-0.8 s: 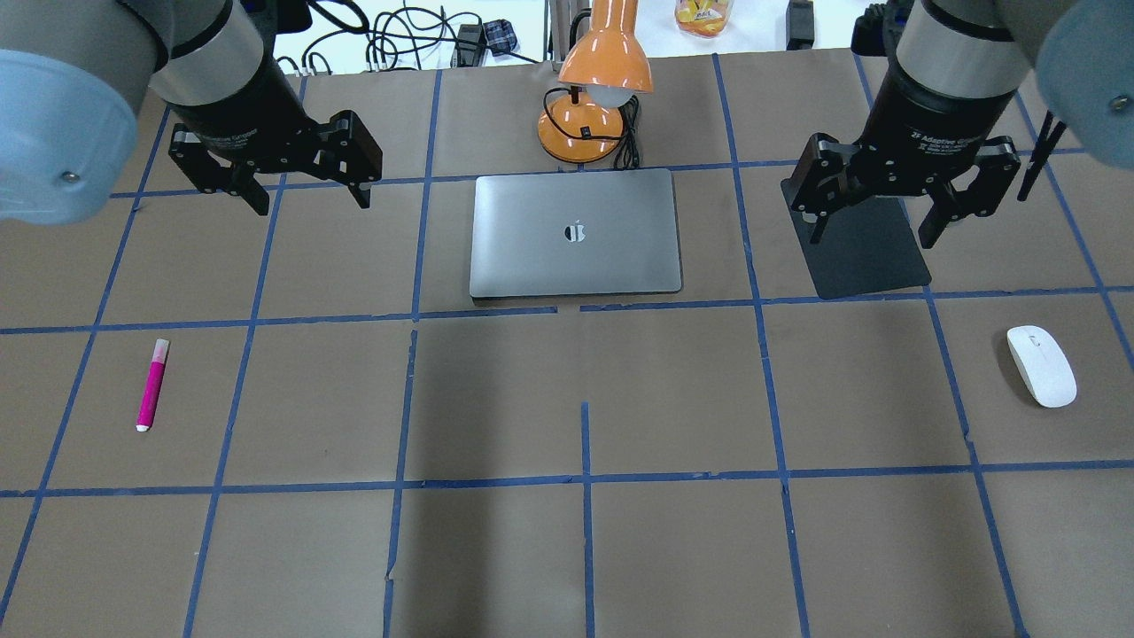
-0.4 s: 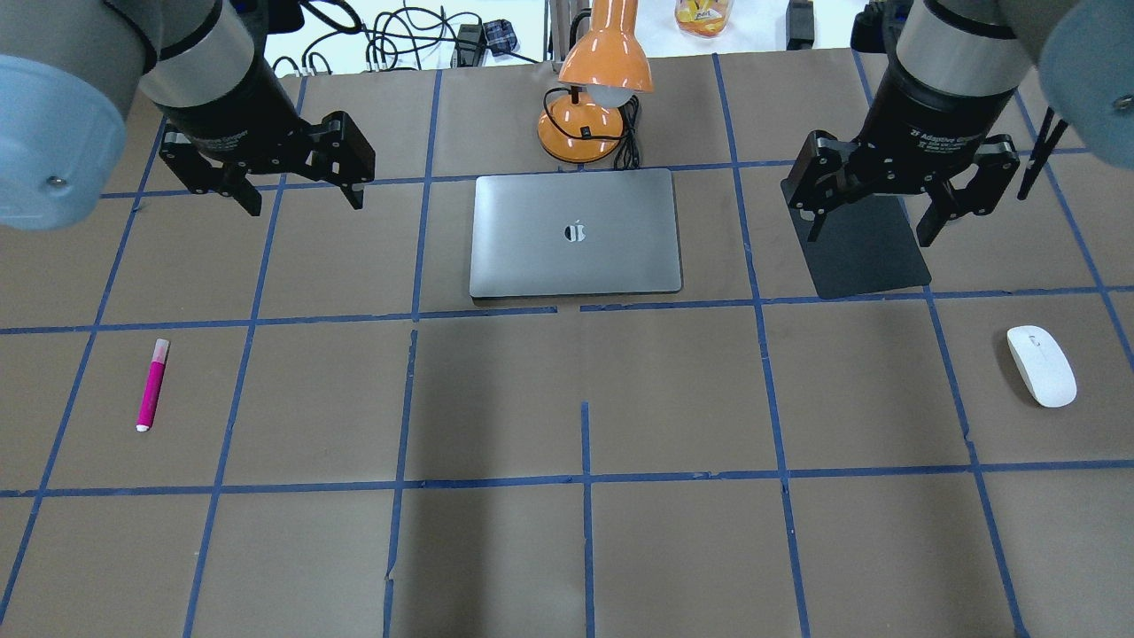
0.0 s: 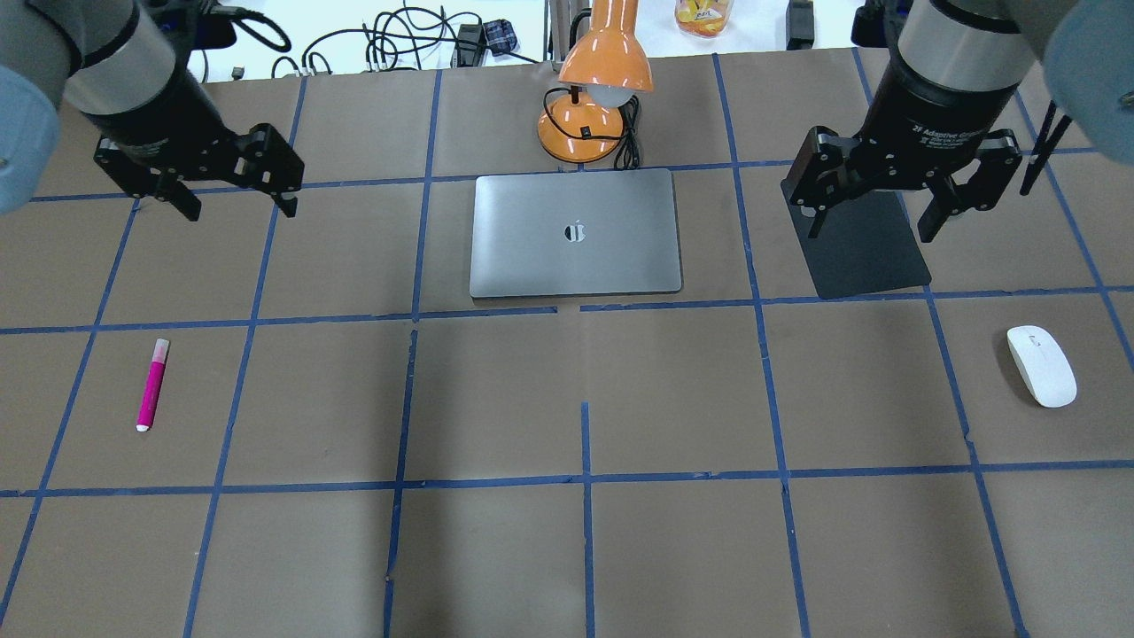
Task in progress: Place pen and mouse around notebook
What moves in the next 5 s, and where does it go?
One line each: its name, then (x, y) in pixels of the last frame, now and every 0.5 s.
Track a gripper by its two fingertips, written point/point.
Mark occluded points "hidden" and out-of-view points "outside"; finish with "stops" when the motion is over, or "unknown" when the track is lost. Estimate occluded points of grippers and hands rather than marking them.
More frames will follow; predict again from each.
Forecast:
pink pen: (152, 385) (152, 385) (152, 385) (152, 385) (148, 384) (183, 362) (279, 327) (414, 337) (537, 350) (572, 382) (580, 395)
white computer mouse: (1040, 365) (1040, 365) (1040, 365) (1040, 365) (1040, 365) (1040, 365) (1040, 365) (1040, 365) (1040, 365) (1040, 365) (1058, 350)
robot's left gripper: (195, 215)/(282, 212) (90, 300)/(162, 300) (107, 364)/(167, 369) (118, 382)/(170, 385) (143, 384)/(156, 384) (177, 360)/(189, 357) (293, 322)/(304, 314) (429, 308)/(436, 298) (535, 356)/(538, 345) (580, 402)/(583, 390) (585, 383)/(599, 331)
robot's right gripper: (814, 232)/(917, 235) (852, 214)/(954, 220) (976, 218)/(1066, 215) (1043, 282)/(1116, 270) (1032, 319)/(1096, 307) (1009, 342)/(1069, 333) (1006, 352)/(1067, 345) (1005, 357)/(1063, 351) (1007, 360)/(1057, 355) (1014, 359)/(1053, 354) (1032, 337)/(1074, 333)

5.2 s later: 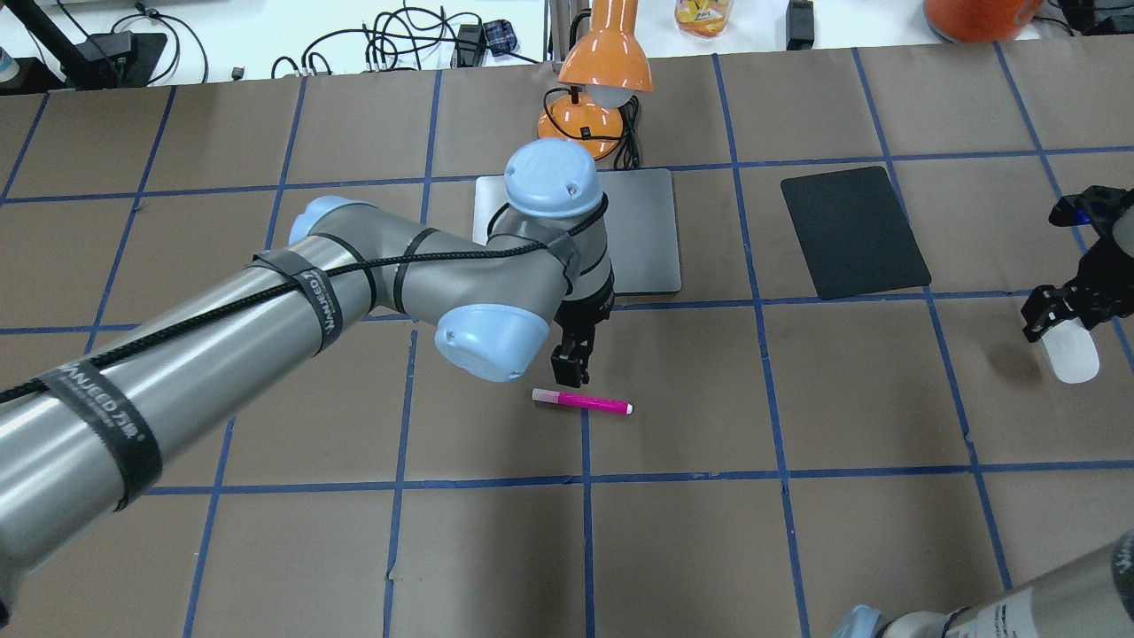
white computer mouse: (1065, 344) (1008, 296) (906, 216) (879, 218) (864, 220) stops
robot's left gripper: (561, 353)/(592, 294) (468, 286)/(539, 246) (343, 207)/(429, 195) (270, 212)/(359, 216) (269, 226)/(358, 230) stops
robot's right gripper: (1018, 319)/(1061, 314) (932, 248)/(974, 243) (866, 198)/(906, 195) (846, 207)/(884, 204) (836, 215)/(874, 213) (835, 207)/(894, 204) (859, 185)/(931, 186) (854, 196)/(938, 200) (863, 236)/(955, 244) (843, 245)/(942, 246) (836, 266)/(942, 267)

